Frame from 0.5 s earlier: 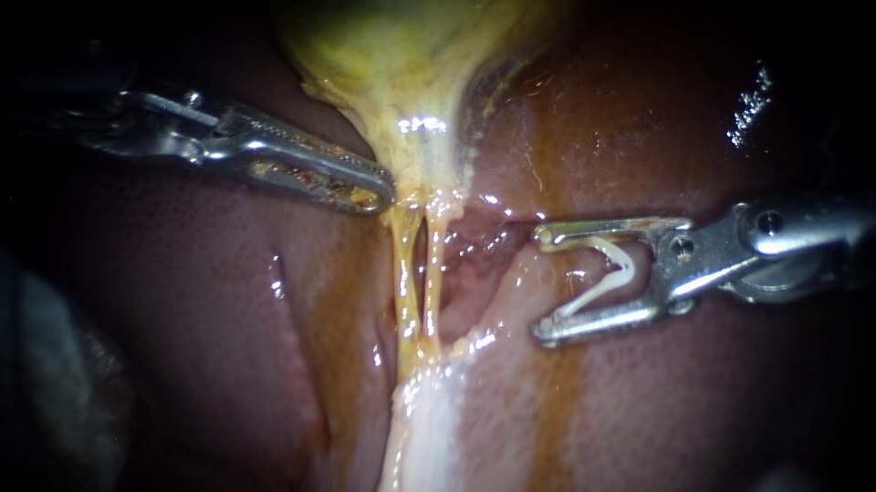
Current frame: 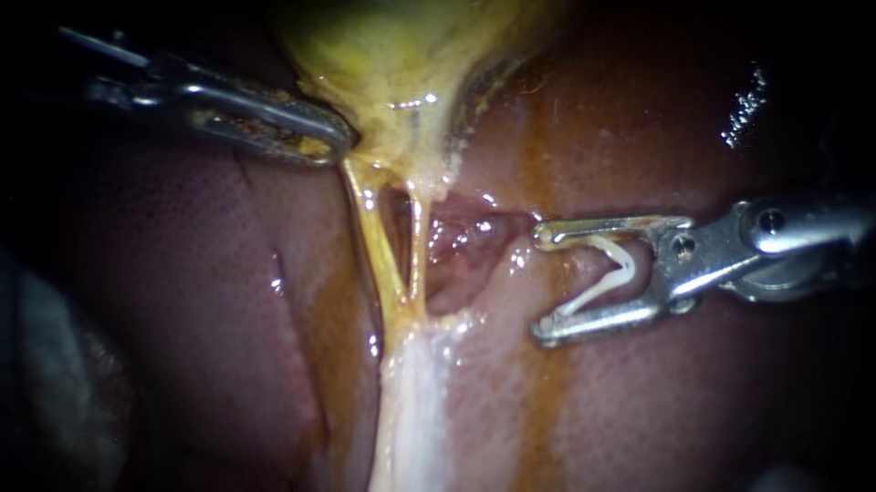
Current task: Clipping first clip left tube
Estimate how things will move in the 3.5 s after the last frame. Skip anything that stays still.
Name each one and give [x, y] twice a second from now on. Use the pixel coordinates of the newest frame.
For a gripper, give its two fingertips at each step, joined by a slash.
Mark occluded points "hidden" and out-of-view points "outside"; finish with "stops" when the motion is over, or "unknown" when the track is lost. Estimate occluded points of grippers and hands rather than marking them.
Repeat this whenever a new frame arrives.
white surgical clip: [600, 276] [543, 281] [486, 287] [433, 295] [395, 312] [376, 318] [372, 318] [367, 318]
yellow duct: [376, 253] [373, 252] [370, 251] [367, 250] [365, 250] [362, 251] [359, 253] [356, 255]
left gripper: [353, 135]/[342, 153] [348, 134]/[337, 153] [342, 133]/[331, 153] [338, 133]/[327, 153] [339, 134]/[329, 154] [339, 136]/[329, 157] [339, 139]/[328, 160] [338, 142]/[327, 164]
right gripper: [537, 235]/[535, 332] [485, 244]/[478, 336] [434, 253]/[422, 340] [384, 263]/[369, 346] [343, 279]/[332, 364] [320, 294]/[313, 365] [311, 307]/[307, 357] [302, 320]/[300, 348]

